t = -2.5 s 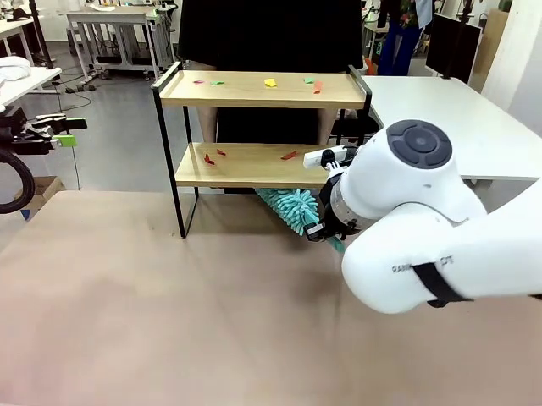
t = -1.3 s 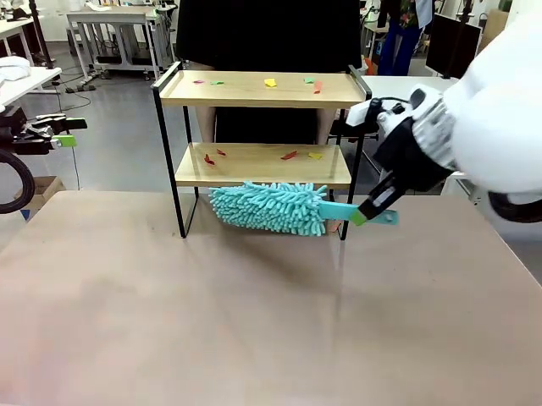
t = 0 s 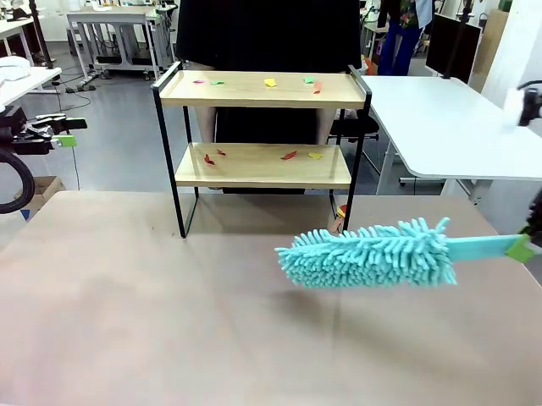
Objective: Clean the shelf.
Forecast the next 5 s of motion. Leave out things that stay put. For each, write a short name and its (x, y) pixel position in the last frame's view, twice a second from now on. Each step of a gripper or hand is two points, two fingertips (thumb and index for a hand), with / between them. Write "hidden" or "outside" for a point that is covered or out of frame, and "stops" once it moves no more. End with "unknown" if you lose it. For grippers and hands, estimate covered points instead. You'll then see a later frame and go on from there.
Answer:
turquoise microfiber duster: (402, 254) (415, 263) (413, 264) (413, 264) (413, 264) (413, 264) (413, 264) (413, 264) (399, 259) (329, 231) (267, 196)
hand on the left: (220, 178)/(217, 188) (220, 178)/(217, 188) (220, 178)/(217, 188) (221, 178)/(218, 188) (222, 178)/(219, 188) (225, 178)/(222, 188) (232, 178)/(228, 187) (231, 179)/(228, 190) (224, 178)/(221, 188) stops
hand on the right: (310, 175)/(312, 185) (310, 175)/(312, 185) (310, 175)/(312, 185) (309, 172)/(310, 184) (278, 151)/(279, 164) (248, 132)/(250, 145) (249, 139)/(251, 150) (250, 140)/(252, 151) (250, 137)/(252, 148) (261, 125)/(263, 134) outside
robot's right gripper: (512, 250)/(511, 256) (538, 259)/(538, 266) (536, 260)/(535, 266) (536, 260)/(535, 266) (536, 260)/(535, 266) (536, 260)/(535, 266) (536, 260)/(535, 266) (536, 260)/(535, 266) (528, 260)/(528, 266) (428, 232)/(426, 237) (327, 214)/(320, 218)

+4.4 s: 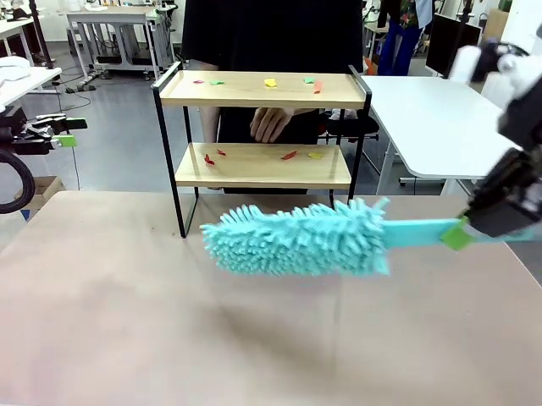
turquoise microfiber duster: (343, 238) (278, 204) (242, 182) (235, 179) (223, 174) (207, 161) (190, 142) hidden hidden hidden hidden
hand on the right: (252, 128)/(252, 137) (279, 118)/(283, 127) outside outside outside outside outside outside outside outside outside
robot's right gripper: (449, 238)/(447, 244) (346, 218)/(339, 222) (288, 203)/(279, 205) (289, 207)/(281, 209) (259, 203)/(250, 204) (242, 192)/(233, 192) (218, 178)/(209, 178) (202, 169)/(194, 169) (191, 164)/(183, 163) (191, 174)/(183, 173) (177, 177)/(170, 175)

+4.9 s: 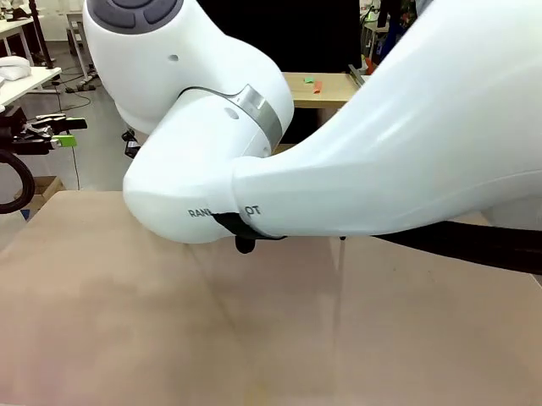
turquoise microfiber duster: hidden hidden hidden hidden hidden hidden hidden hidden hidden (332, 164) (344, 157)
robot's right gripper: (179, 176)/(172, 174) (177, 187)/(170, 185) (173, 185)/(166, 184) (183, 190)/(176, 188) (216, 189)/(210, 187) (254, 188)/(248, 186) (300, 186)/(294, 185) (339, 189)/(333, 187) (339, 181)/(333, 179) (335, 182)/(328, 180) (354, 182)/(347, 180)

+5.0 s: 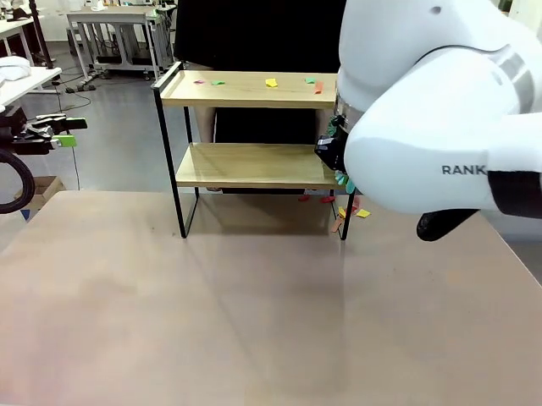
turquoise microfiber duster: (344, 157) (348, 154) (324, 157) (282, 159) (310, 217) (360, 254) (395, 268) stops
red paper scrap: (357, 202) (347, 232) (347, 232) (347, 232) hidden hidden (347, 232) stops
hand on the right: outside outside outside (310, 175)/(312, 185) (310, 175)/(312, 185) (310, 175)/(312, 185) (310, 175)/(312, 185) (310, 175)/(312, 185) (304, 155)/(304, 167) (285, 77)/(286, 87) (280, 66)/(281, 75)
robot's right gripper: (354, 182)/(347, 180) (358, 179)/(350, 177) (360, 183)/(353, 182) (343, 189)/(338, 188) (387, 234)/(385, 236) (469, 258)/(468, 261) (504, 271)/(504, 273) stops

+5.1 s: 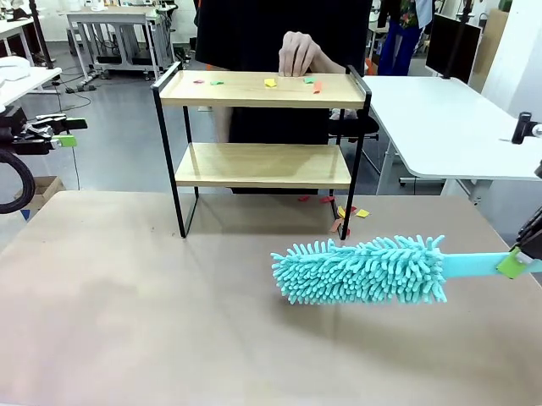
turquoise microfiber duster: (395, 270) (395, 270) (391, 266) (366, 189) (315, 67) (263, 13) (243, 3) (229, 3) (215, 3) (197, 21) (181, 35)
hand on the left: (232, 178)/(229, 187) (233, 179)/(229, 190) (224, 178)/(221, 188) stops
hand on the right: (280, 68)/(281, 76) (280, 68)/(281, 76) (280, 68)/(281, 76) (283, 54)/(283, 66) (301, 140)/(307, 147) (309, 169)/(312, 179) (311, 175)/(313, 185) stops
robot's right gripper: (503, 271)/(503, 274) (503, 271)/(503, 274) (499, 267)/(499, 270) (480, 187)/(481, 187) (408, 68)/(404, 64) outside outside outside outside (200, 25)/(191, 22) (172, 38)/(163, 35)

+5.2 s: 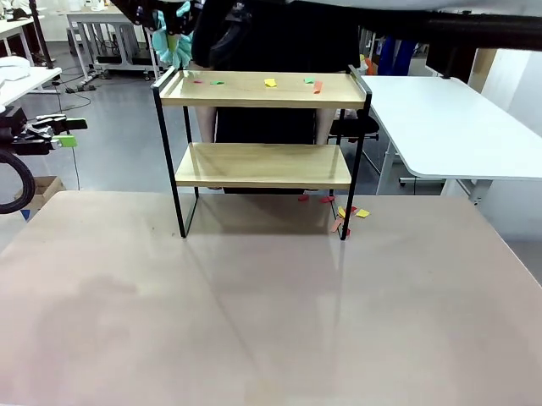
turquoise microfiber duster: (175, 40) (177, 55) (178, 64) (178, 65) (198, 73) (237, 77) (278, 81) (320, 86) (362, 88) (363, 72) (366, 71)
pink paper scrap: (198, 82) hidden hidden hidden hidden hidden hidden hidden (368, 152) (337, 215) (329, 231)
narrow green paper scrap: (217, 83) (217, 83) (217, 83) (217, 83) hidden hidden (297, 89) (335, 113) (349, 180) (333, 220) (333, 221)
yellow paper scrap: (270, 82) (270, 82) (270, 82) (270, 82) (270, 82) (285, 84) (306, 86) (343, 104) (372, 159) (355, 226) (352, 234)
orange paper scrap: (318, 87) (318, 87) (318, 87) (318, 87) (318, 87) hidden hidden (344, 109) (372, 174) (356, 220) (353, 222)
robot's right gripper: (168, 44)/(160, 42) (166, 66)/(158, 64) (167, 72)/(159, 71) (168, 74)/(160, 72) (192, 81)/(184, 79) (240, 86)/(232, 84) (279, 90)/(271, 89) (321, 98)/(313, 97) (374, 104)/(366, 105) (375, 79)/(366, 80) (368, 76)/(359, 77)

